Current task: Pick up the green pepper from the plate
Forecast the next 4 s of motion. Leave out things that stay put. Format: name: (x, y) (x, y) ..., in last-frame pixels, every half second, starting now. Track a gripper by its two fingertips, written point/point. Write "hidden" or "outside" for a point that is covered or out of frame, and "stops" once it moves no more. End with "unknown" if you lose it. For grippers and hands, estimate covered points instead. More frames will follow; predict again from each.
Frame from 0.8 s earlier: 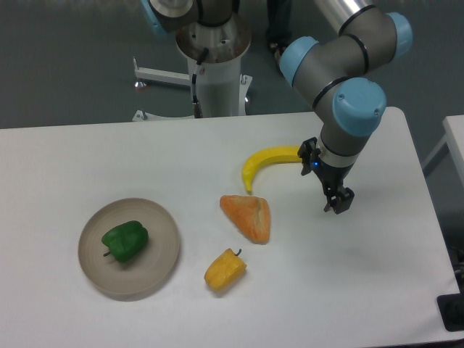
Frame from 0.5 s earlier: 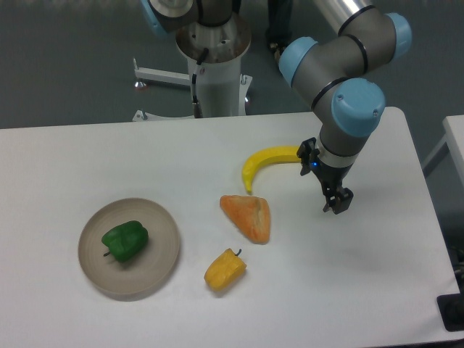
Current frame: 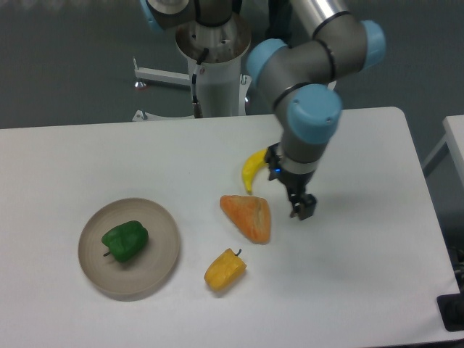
green pepper: (125, 241) (125, 241) (125, 241) (125, 241) (125, 241) (125, 238) (145, 229) (200, 215) (255, 201)
gripper: (298, 212)/(278, 178) (225, 225)/(203, 192) (168, 236)/(145, 206) (135, 248)/(109, 221) (133, 258)/(106, 232) (129, 254)/(112, 238) (142, 237)/(137, 232) (214, 217)/(209, 212) (259, 205)/(254, 200)

